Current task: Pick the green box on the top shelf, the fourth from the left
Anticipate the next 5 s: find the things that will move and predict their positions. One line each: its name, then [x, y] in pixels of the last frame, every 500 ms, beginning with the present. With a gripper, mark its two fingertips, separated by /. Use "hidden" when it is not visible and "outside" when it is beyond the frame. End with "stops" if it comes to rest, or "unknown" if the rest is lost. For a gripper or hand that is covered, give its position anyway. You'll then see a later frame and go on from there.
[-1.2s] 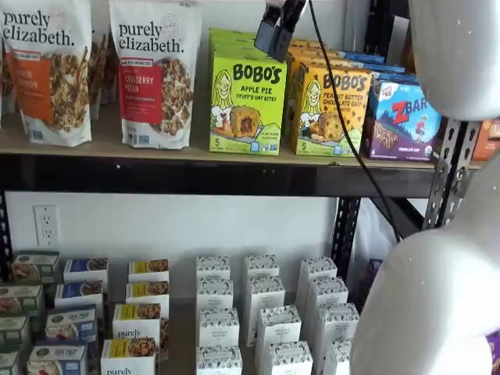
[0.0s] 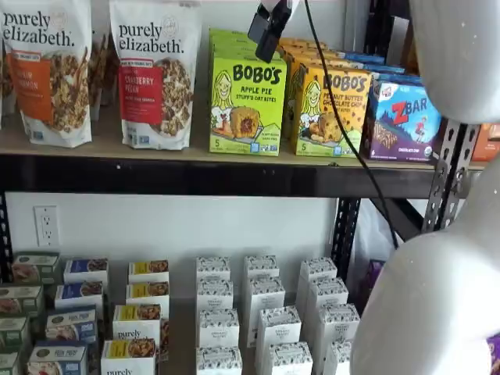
black two-finger gripper: [263, 60]/[255, 40] [265, 66]/[257, 46] [267, 74]/[258, 52] [267, 83]/[259, 57] [266, 92]/[260, 61] [265, 96]/[260, 64] [265, 97]/[260, 68] [264, 97]/[261, 79] [262, 96]/[260, 86] [262, 94]/[260, 86] [262, 90]/[261, 83]

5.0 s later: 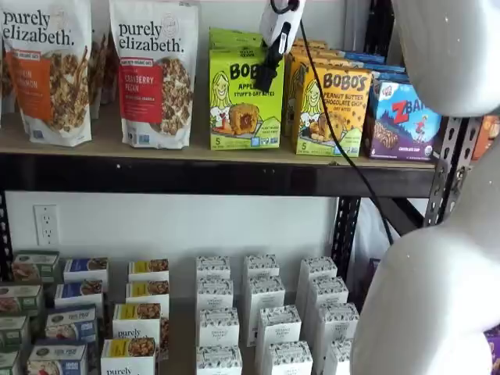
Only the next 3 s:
green Bobo's apple pie box: [246, 98] [251, 98] [257, 100] [264, 100] [275, 103] [287, 110] [298, 115]
black two-finger gripper: [262, 90]/[261, 83] [267, 88]/[265, 81] [272, 84]/[269, 79] [278, 80]/[275, 75] [289, 81]/[286, 76] [303, 87]/[298, 82] [313, 92]/[309, 87]

